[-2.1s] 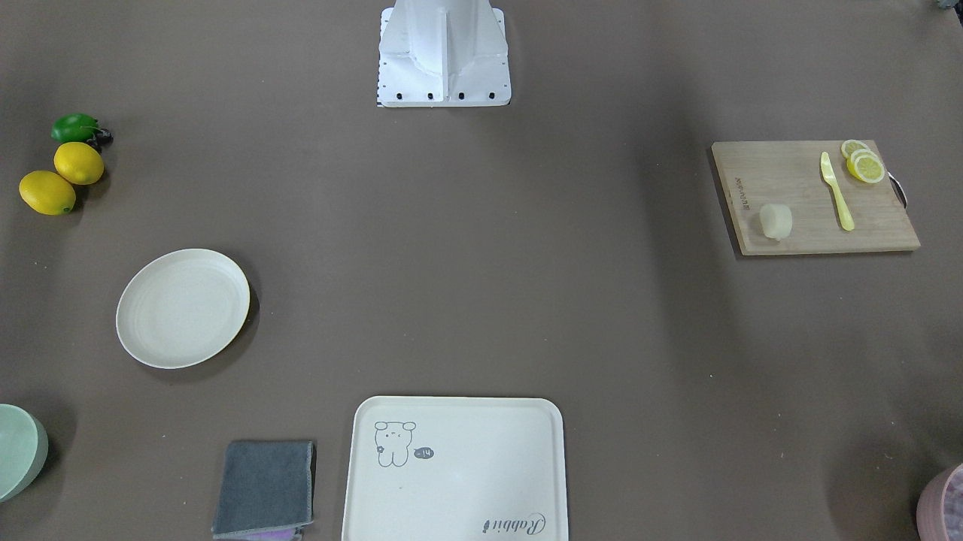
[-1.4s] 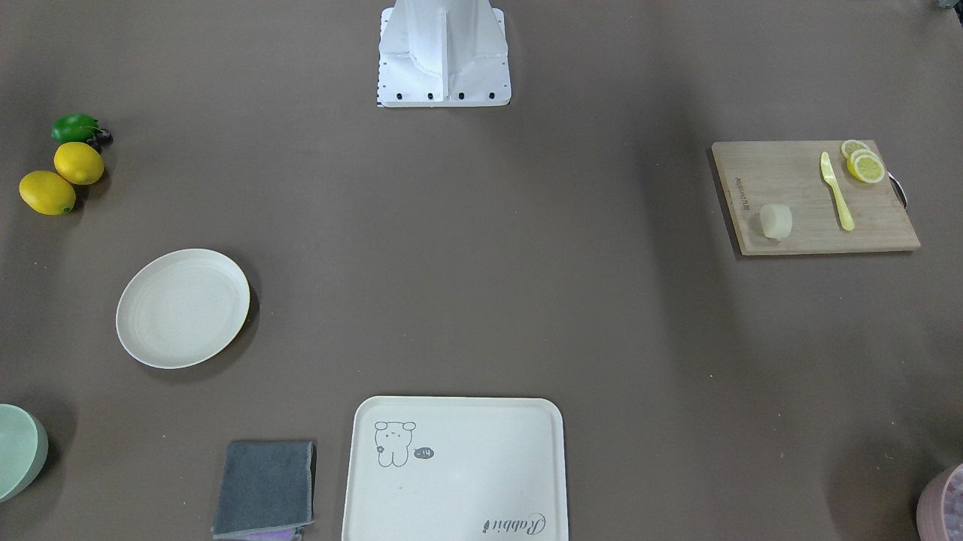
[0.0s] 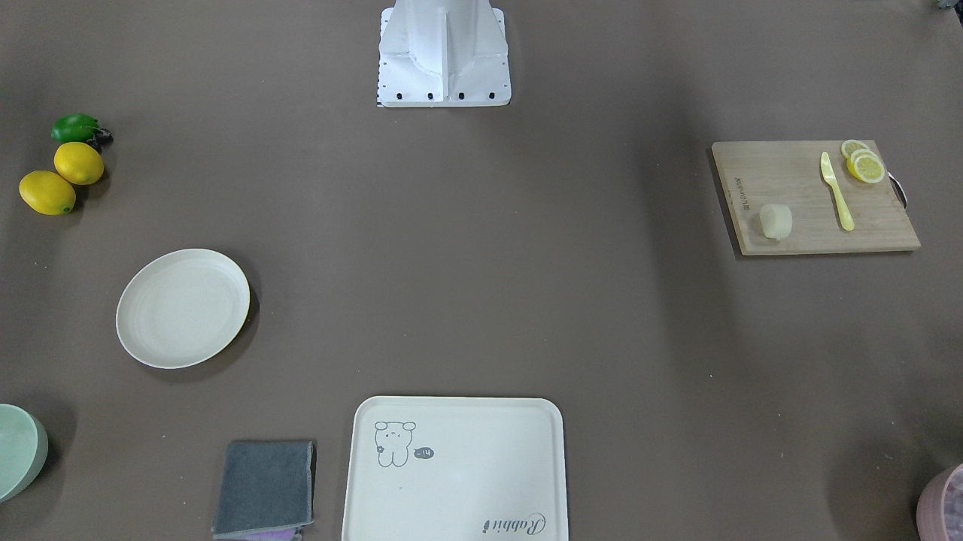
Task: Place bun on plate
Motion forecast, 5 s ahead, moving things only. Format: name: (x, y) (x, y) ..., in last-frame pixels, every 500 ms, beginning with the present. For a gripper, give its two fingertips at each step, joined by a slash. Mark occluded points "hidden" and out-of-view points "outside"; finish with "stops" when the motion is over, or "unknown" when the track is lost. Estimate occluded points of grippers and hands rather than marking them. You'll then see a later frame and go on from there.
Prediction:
robot's right gripper: outside outside outside outside outside outside outside outside outside outside (50, 276)/outside

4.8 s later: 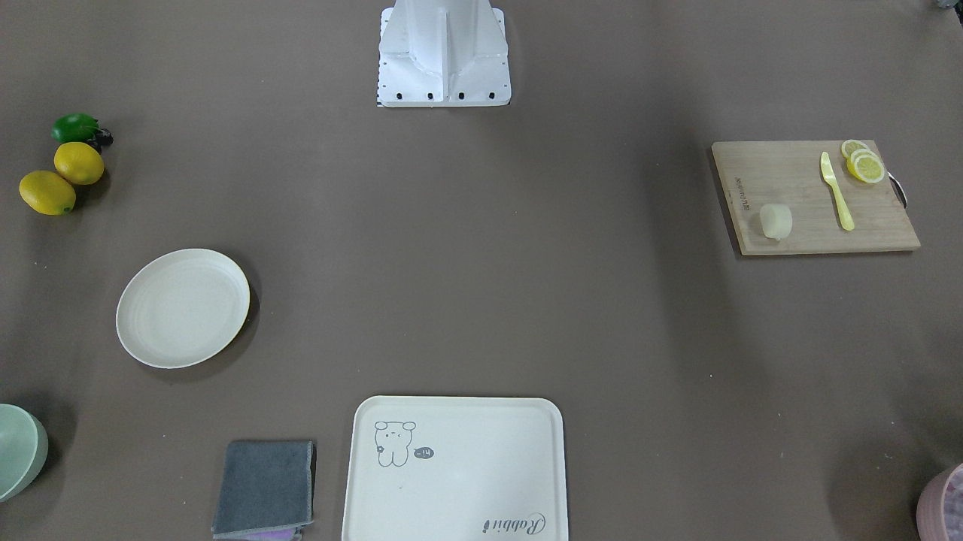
round cream plate: (182, 308) (182, 308) (184, 302) (187, 296) (189, 289) (239, 289) (295, 289) (345, 284) (388, 274) (431, 263) (456, 257)
robot's right gripper: (10, 258)/outside (93, 285)/(37, 293) (138, 282)/(85, 288) (153, 279)/(101, 284) (146, 284)/(129, 286) (154, 289)/(149, 289) (219, 283)/(217, 283) (353, 269)/(350, 269) (407, 245)/(404, 245) (407, 244)/(405, 244) (410, 247)/(389, 249)

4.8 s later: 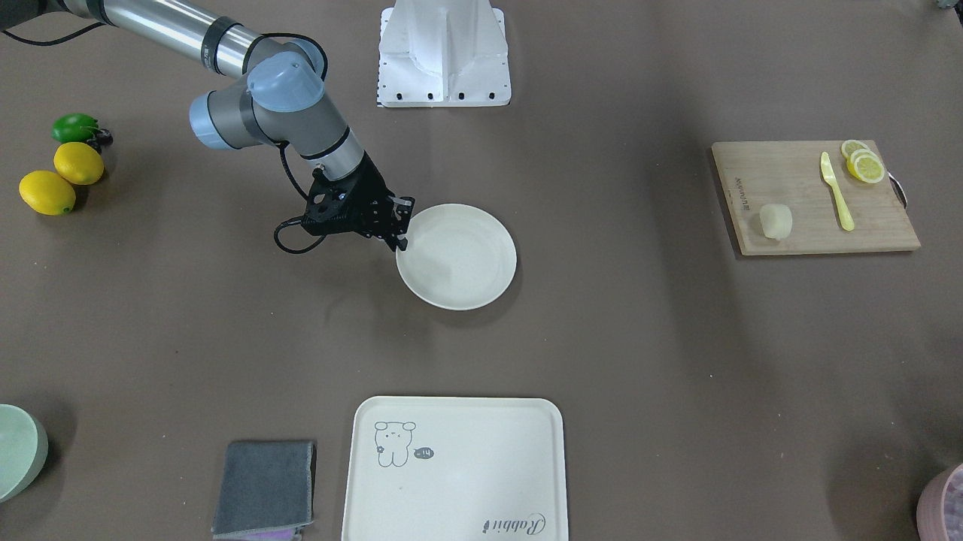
pale steamed bun: (775, 221) (775, 221) (775, 221) (775, 221) (775, 221) (775, 221) (775, 221) (777, 222) (778, 222) (774, 219) (729, 216)
robot's left gripper: outside outside/(919, 209) (878, 224)/(832, 215) (846, 222)/(798, 216) (810, 222)/(763, 217) (799, 223)/(758, 218) (795, 224)/(759, 220) (791, 222)/(764, 219) (789, 221)/(768, 219) (781, 216)/(762, 213) (747, 228)/(726, 226)
robot's right gripper: (404, 248)/(400, 248) (412, 240)/(375, 244) (379, 234)/(331, 239) (349, 227)/(301, 234) (347, 226)/(299, 233) (347, 227)/(299, 234) (350, 226)/(301, 233) stops

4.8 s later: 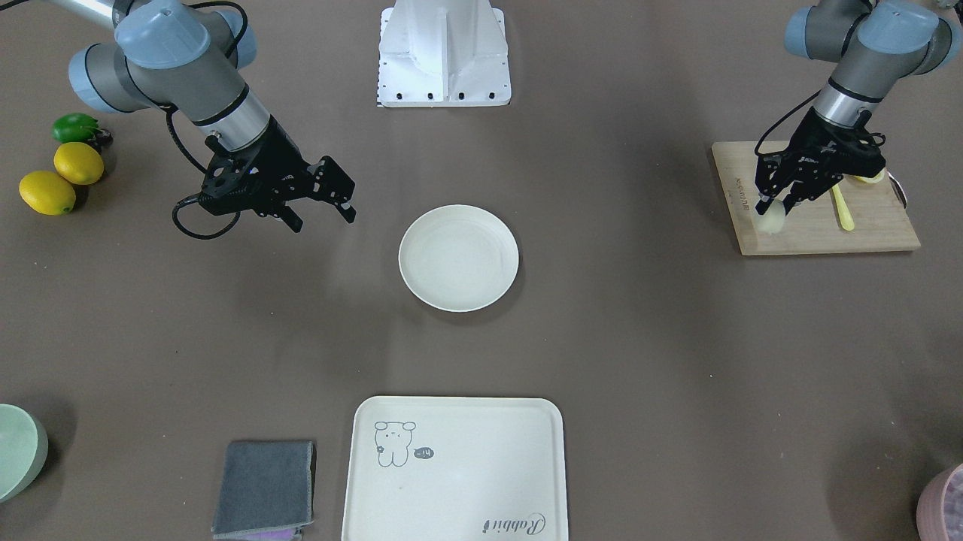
pale steamed bun: (770, 216) (672, 216) (574, 215) (475, 215) (456, 230) (453, 241) (453, 245) stops
robot's left gripper: (769, 221)/(750, 218) (701, 235)/(678, 234) (561, 218)/(539, 219) (485, 211)/(464, 212) (465, 228)/(444, 228) (461, 238)/(440, 239) (475, 245)/(438, 246) (529, 263)/(473, 259) (696, 286)/(633, 281) (899, 271)/(831, 266) outside
robot's right gripper: (351, 220)/(303, 228) (349, 220)/(300, 228) (341, 224)/(293, 231) (300, 231)/(252, 236) (230, 233)/(180, 239) (225, 233)/(175, 238) (229, 234)/(179, 239) (223, 234)/(173, 240) (181, 238)/(131, 241) (71, 230)/(17, 231) outside

